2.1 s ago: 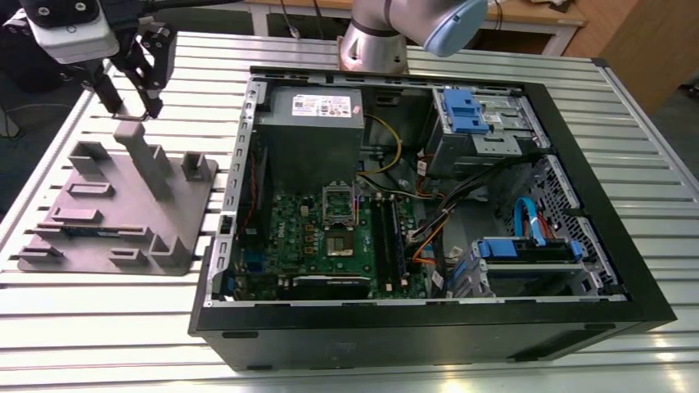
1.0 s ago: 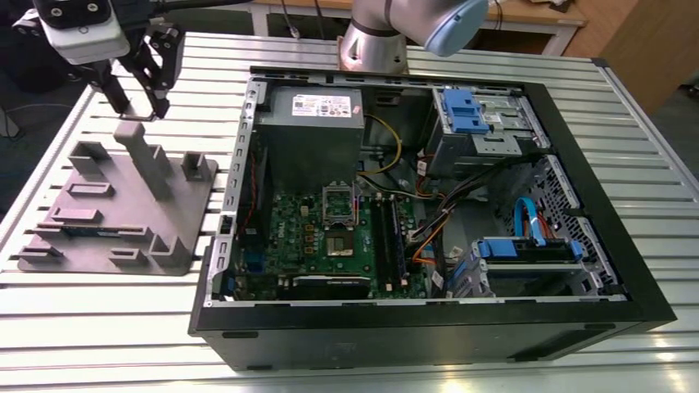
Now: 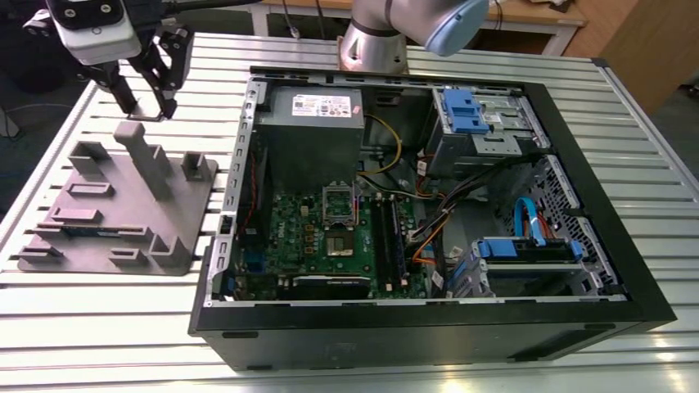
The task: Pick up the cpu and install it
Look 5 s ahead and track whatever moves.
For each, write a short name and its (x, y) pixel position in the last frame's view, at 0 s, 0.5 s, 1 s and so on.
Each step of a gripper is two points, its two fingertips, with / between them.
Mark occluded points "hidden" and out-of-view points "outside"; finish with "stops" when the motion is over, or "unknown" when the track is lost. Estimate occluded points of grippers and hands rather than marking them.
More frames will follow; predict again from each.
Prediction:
silver square CPU chip: (146, 109) (151, 109) (154, 109) (158, 109) (161, 109) (164, 110) (168, 110) (171, 110) (175, 110) (179, 110) (182, 110)
gripper: (170, 121)/(135, 118) (173, 121)/(139, 118) (177, 121)/(142, 118) (180, 121)/(146, 118) (184, 121)/(149, 119) (187, 121)/(153, 119) (190, 121)/(156, 119) (194, 121)/(160, 119) (197, 121)/(163, 119) (200, 121)/(166, 119) (204, 121)/(170, 119)

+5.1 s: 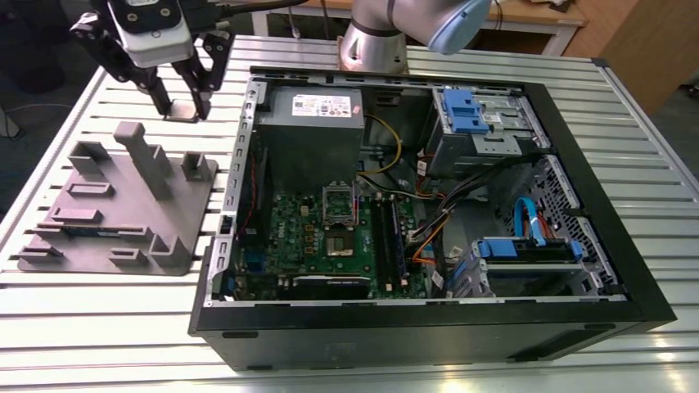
silver square CPU chip: (182, 110) (186, 110) (189, 110) (192, 110) (196, 110) (200, 110) (203, 111) (207, 111) (210, 111) (213, 111) (217, 111)
gripper: (204, 121)/(170, 119) (208, 121)/(174, 119) (211, 121)/(177, 119) (215, 121)/(180, 119) (218, 121)/(184, 119) (221, 121)/(187, 119) (225, 121)/(191, 119) (228, 121)/(194, 119) (231, 121)/(197, 119) (235, 121)/(201, 119) (238, 121)/(204, 119)

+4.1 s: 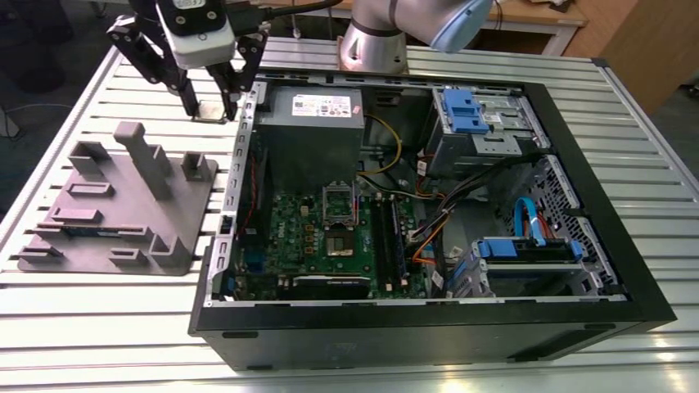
silver square CPU chip: (211, 111) (214, 111) (217, 111) (221, 111) (224, 111) (228, 111) (232, 111) (235, 111) (238, 111) (241, 111) (245, 112)
gripper: (232, 121)/(198, 119) (235, 121)/(201, 119) (239, 121)/(205, 119) (242, 121)/(208, 119) (245, 121)/(211, 119) (248, 121)/(215, 119) (252, 122)/(218, 119) (255, 122)/(221, 119) (258, 122)/(225, 119) (262, 122)/(228, 119) (265, 122)/(231, 119)

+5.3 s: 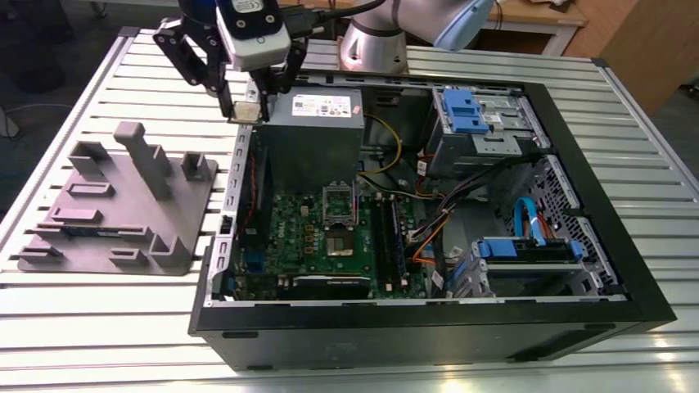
silver square CPU chip: (247, 112) (250, 112) (254, 112) (257, 112) (260, 112) (263, 112) (266, 112) (270, 113) (273, 113) (277, 113) (280, 113)
gripper: (267, 122)/(233, 120) (270, 122)/(237, 120) (273, 122)/(240, 120) (277, 122)/(243, 120) (280, 122)/(247, 120) (283, 122)/(250, 120) (286, 122)/(253, 120) (290, 122)/(256, 120) (293, 122)/(260, 120) (296, 122)/(263, 120) (299, 122)/(266, 120)

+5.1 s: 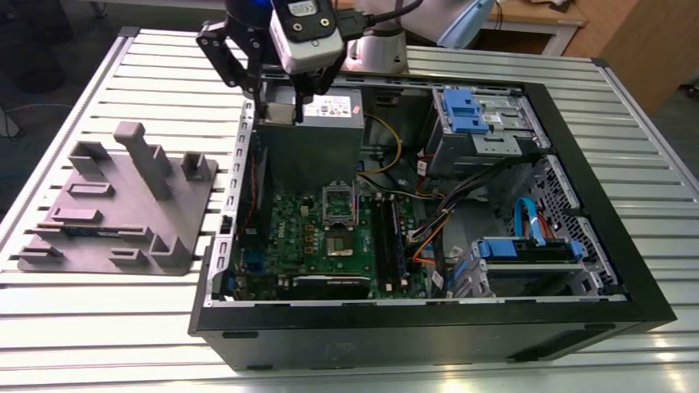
silver square CPU chip: (281, 114) (284, 114) (288, 114) (290, 114) (294, 114) (298, 114) (301, 114) (304, 114) (307, 114) (310, 115) (313, 115)
gripper: (300, 122)/(267, 120) (303, 122)/(270, 120) (306, 122)/(273, 120) (310, 122)/(277, 120) (313, 122)/(280, 120) (316, 122)/(283, 120) (319, 122)/(286, 120) (322, 122)/(290, 120) (326, 122)/(293, 120) (329, 122)/(296, 120) (332, 122)/(299, 120)

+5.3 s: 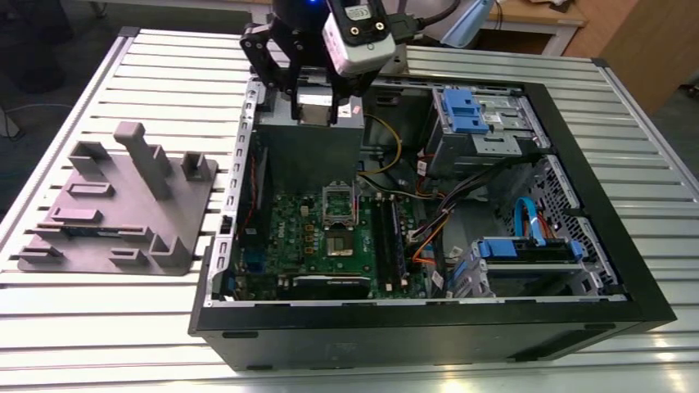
silver square CPU chip: (315, 115) (318, 115) (321, 115) (325, 115) (329, 115) (331, 115) (333, 116) (335, 118) (335, 123) (335, 128) (335, 130)
gripper: (334, 123)/(301, 120) (337, 123)/(304, 120) (340, 123)/(307, 120) (343, 123)/(311, 120) (347, 123)/(314, 121) (351, 123)/(318, 121) (353, 123)/(321, 121) (354, 126)/(321, 123) (354, 131)/(321, 129) (354, 137)/(321, 135) (354, 139)/(321, 137)

